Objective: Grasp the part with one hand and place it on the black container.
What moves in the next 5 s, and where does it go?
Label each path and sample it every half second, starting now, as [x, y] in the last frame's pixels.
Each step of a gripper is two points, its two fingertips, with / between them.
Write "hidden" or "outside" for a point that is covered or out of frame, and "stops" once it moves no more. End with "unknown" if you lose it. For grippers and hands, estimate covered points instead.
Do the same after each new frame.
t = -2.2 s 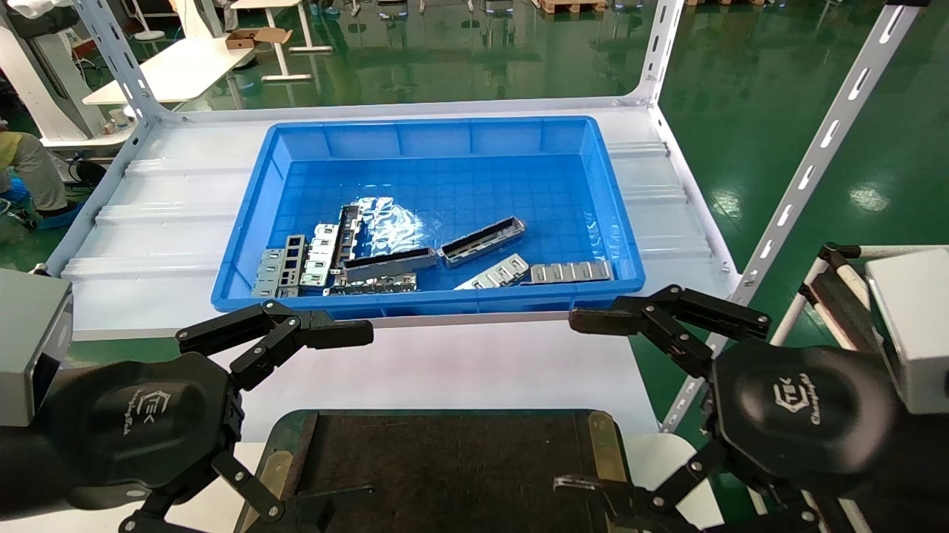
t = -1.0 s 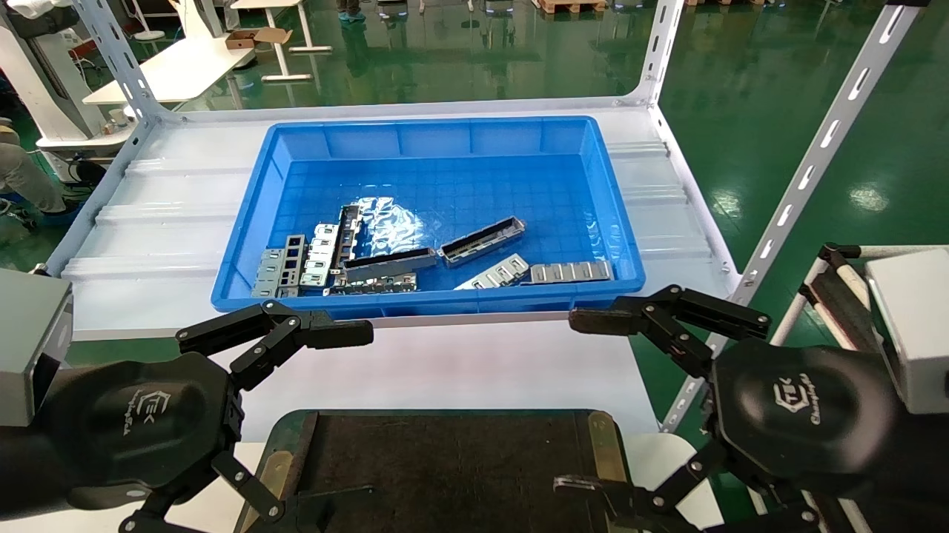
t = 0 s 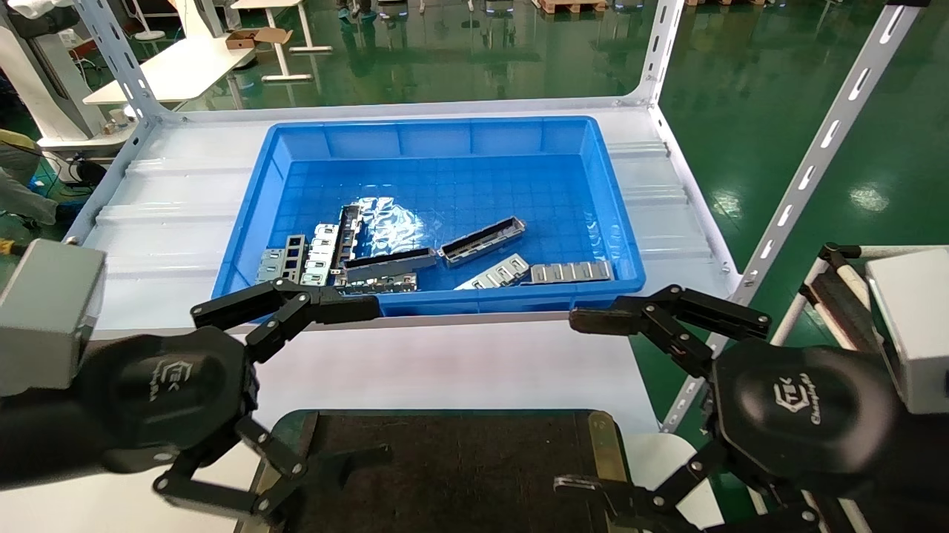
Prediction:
long metal port housing: [482, 241] [482, 241] [482, 241] [482, 241] [482, 241] [482, 241] [482, 241] [477, 233] [484, 216] [510, 190] [539, 212]
left gripper: [380, 306]/[390, 452] [409, 244]/[443, 341] [439, 204]/[480, 274] [459, 189]/[505, 240] [446, 200]/[494, 244] [438, 206]/[487, 248] [441, 216]/[484, 251] [450, 223]/[477, 244] [464, 217]/[479, 230] [484, 192]/[499, 209] [505, 213]/[518, 236]
right gripper: [569, 320]/[555, 483] [569, 320]/[555, 483] [569, 320]/[555, 483] [569, 320]/[555, 483] [569, 320]/[555, 483] [568, 320]/[553, 481] [560, 328]/[544, 468] [546, 351]/[535, 436] [536, 371]/[532, 411] [536, 380]/[534, 402] [535, 385]/[535, 397]

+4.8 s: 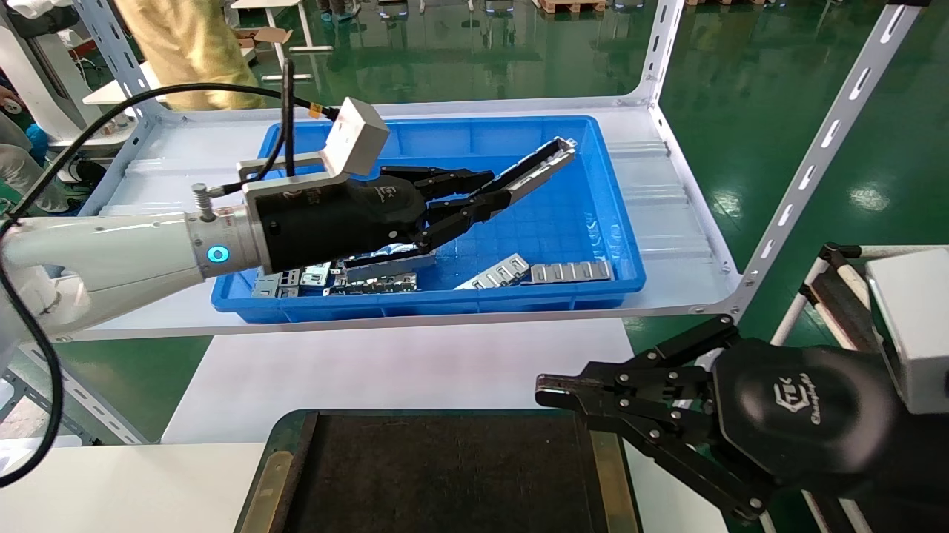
long metal port housing: [526, 175] [558, 268] [532, 437] [508, 464] [490, 475] [489, 465] [497, 459] [496, 457] [496, 461] stops
left gripper: [495, 178]/[510, 197] [519, 266]/[529, 295] [520, 422]/[531, 450] [492, 465]/[507, 483] [472, 486]/[490, 496] [474, 475]/[493, 483] [484, 468]/[504, 474] [484, 466]/[503, 471] [483, 470]/[503, 476] [475, 473]/[501, 480] [463, 476]/[505, 489]
right gripper: [535, 385]/[535, 397] [535, 385]/[535, 397] [535, 385]/[535, 397] [535, 385]/[535, 397] [535, 385]/[535, 397] [535, 385]/[535, 397] [535, 385]/[535, 397] [535, 385]/[535, 397] [535, 385]/[535, 397] [536, 376]/[533, 406] [543, 351]/[533, 434]

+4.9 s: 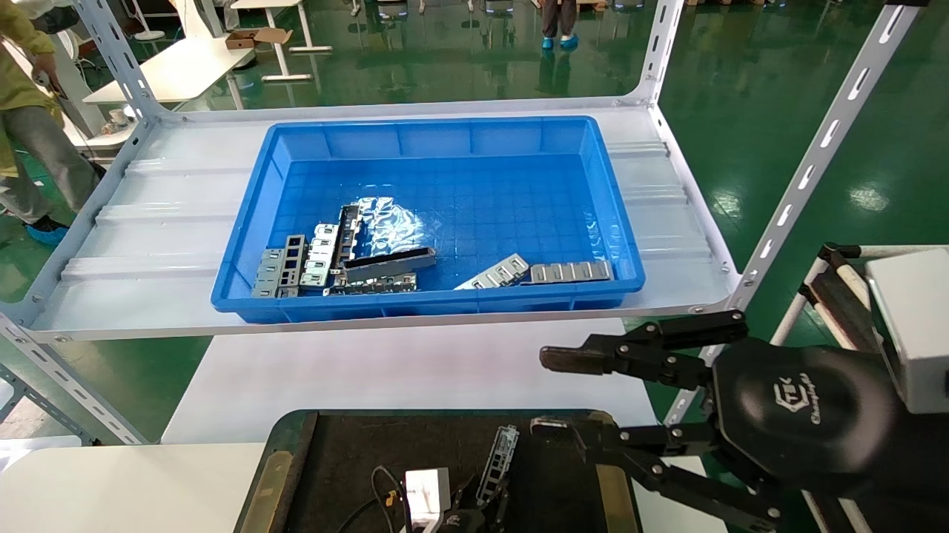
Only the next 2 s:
left gripper: [467, 477]/[506, 487] [445, 474]/[504, 495] [430, 471]/[488, 500] [420, 475]/[476, 515] [418, 483]/[472, 532]
right gripper: [540, 357]/[531, 426] [558, 330]/[541, 465] [565, 324]/[550, 476] [569, 320]/[555, 483] [569, 320]/[555, 483]

